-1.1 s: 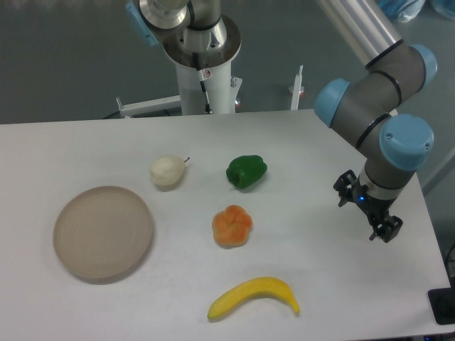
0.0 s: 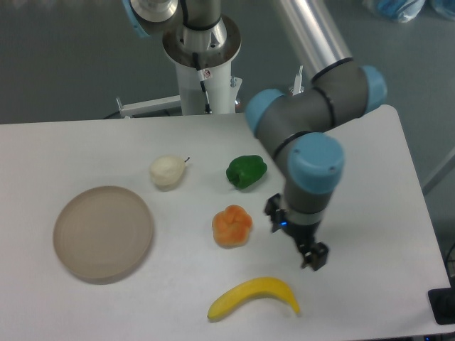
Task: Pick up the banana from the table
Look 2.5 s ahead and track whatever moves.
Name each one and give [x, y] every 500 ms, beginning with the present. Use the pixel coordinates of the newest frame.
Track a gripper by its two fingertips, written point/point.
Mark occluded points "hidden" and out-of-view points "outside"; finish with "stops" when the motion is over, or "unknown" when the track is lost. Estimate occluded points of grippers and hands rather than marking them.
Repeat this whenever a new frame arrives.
yellow banana: [253, 293] [253, 293] [253, 293] [255, 285] [272, 249] [306, 221]
gripper: [311, 261]/[283, 229] [264, 291]/[238, 259] [257, 304]/[233, 272] [246, 292]/[241, 286] [255, 253]/[250, 247] [306, 219]/[301, 213]

